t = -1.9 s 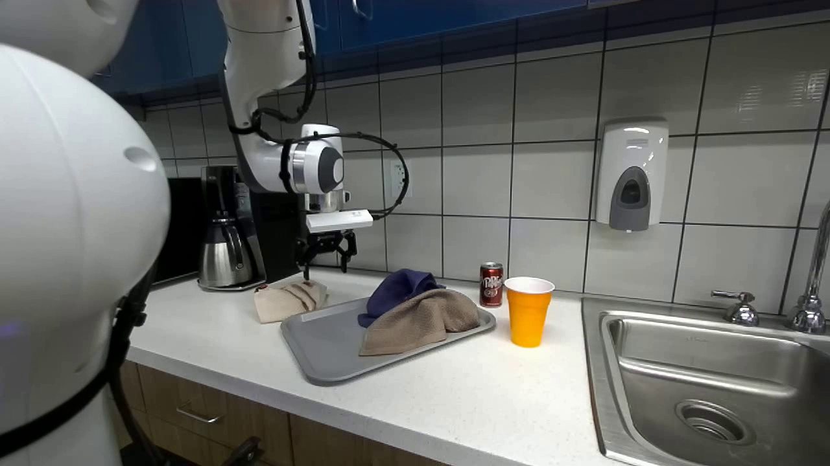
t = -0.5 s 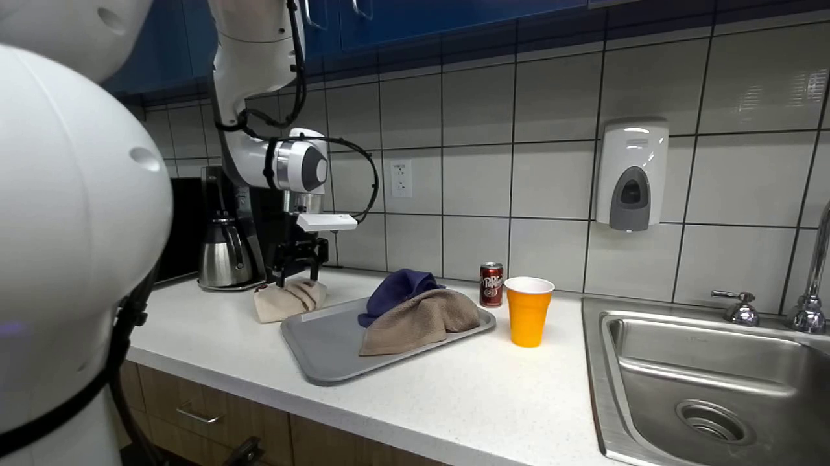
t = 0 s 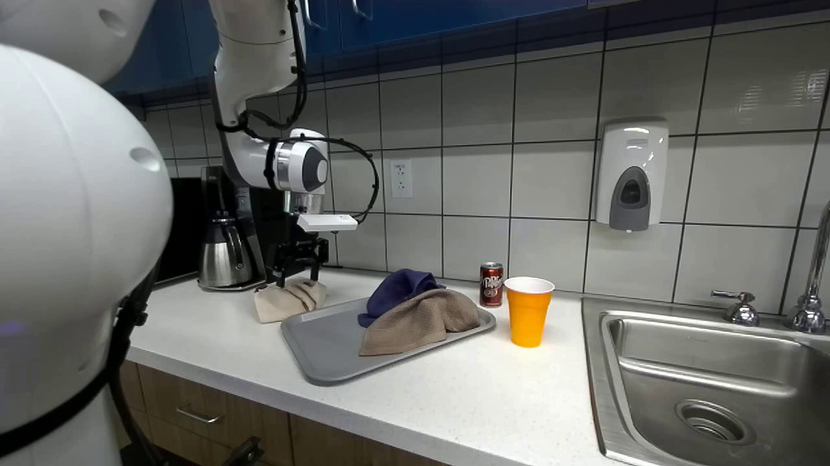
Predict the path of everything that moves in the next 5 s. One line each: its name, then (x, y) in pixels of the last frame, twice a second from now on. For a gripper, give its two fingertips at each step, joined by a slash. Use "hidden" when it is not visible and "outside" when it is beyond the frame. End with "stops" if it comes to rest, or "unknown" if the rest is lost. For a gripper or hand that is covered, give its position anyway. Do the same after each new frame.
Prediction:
cream towel: (289, 300) (289, 300) (289, 300) (289, 300) (286, 301) (283, 302) (279, 301) (279, 300) (287, 298) (289, 289) (281, 284)
gripper: (313, 279)/(283, 286) (311, 280)/(282, 288) (306, 283)/(282, 292) (311, 282)/(291, 292) (301, 289)/(286, 300) (295, 291)/(281, 301) (283, 297)/(277, 301) (280, 297)/(278, 298) (289, 294)/(288, 295) (294, 282)/(292, 283) (283, 276)/(281, 277)

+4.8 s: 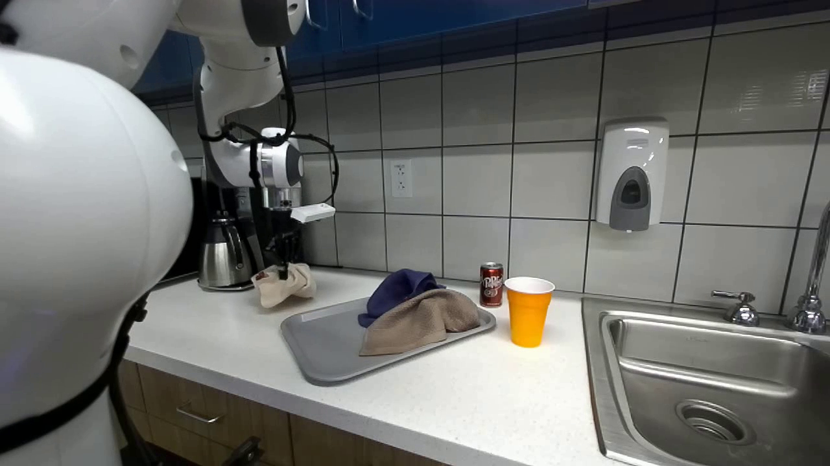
cream towel: (283, 285) (278, 284) (275, 282) (277, 279) (283, 279) (293, 282) (308, 287) (323, 297) (326, 308) (328, 318) (329, 325)
gripper: (287, 277)/(286, 278) (280, 275)/(277, 276) (277, 273)/(274, 274) (277, 265)/(274, 267) (281, 264)/(277, 266) (288, 264)/(284, 266) (303, 272)/(299, 274) (322, 282)/(318, 284) (322, 298)/(319, 300) (324, 307)/(320, 308) (327, 315)/(320, 317)

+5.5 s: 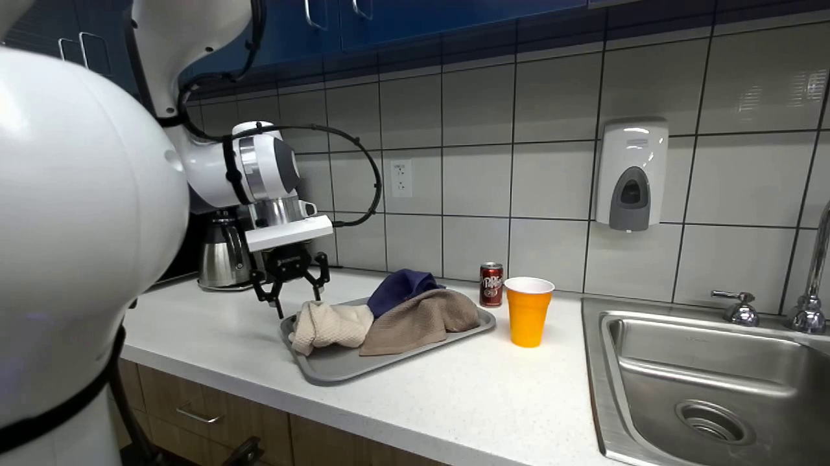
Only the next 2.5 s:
gripper: (317, 304)/(284, 316) (303, 289)/(258, 305) (302, 280)/(252, 298) (301, 270)/(247, 286) (301, 254)/(247, 269) (301, 251)/(247, 265)

